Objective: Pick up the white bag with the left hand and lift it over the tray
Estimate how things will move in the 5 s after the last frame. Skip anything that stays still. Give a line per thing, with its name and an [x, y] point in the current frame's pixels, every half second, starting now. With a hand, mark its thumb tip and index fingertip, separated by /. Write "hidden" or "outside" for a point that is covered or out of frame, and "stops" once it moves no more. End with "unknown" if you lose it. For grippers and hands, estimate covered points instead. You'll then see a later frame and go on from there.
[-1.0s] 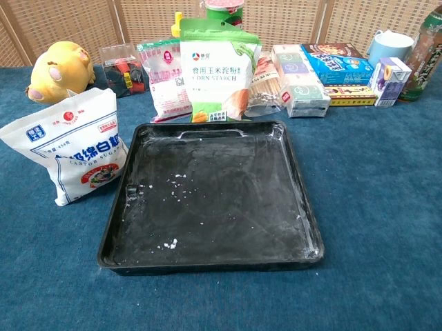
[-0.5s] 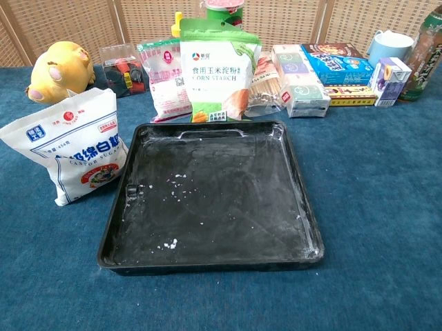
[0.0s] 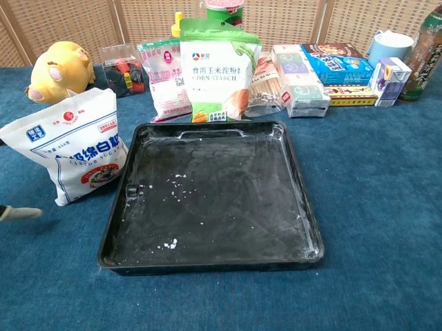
white castor sugar bag: [73, 146] [75, 146] [70, 139] [66, 122] [93, 106] [135, 121] [126, 114] [117, 104] [104, 104] [88, 99] [66, 107]
left robot hand: [41, 212]/[45, 143] [97, 194]/[101, 141] [101, 176]/[97, 134] [91, 157]/[93, 113] [83, 124]/[122, 75] [128, 93]/[168, 63] [121, 90]/[160, 57] [110, 83]/[144, 40] [88, 87]/[118, 42] [56, 103]/[91, 60] [47, 130]/[61, 81]

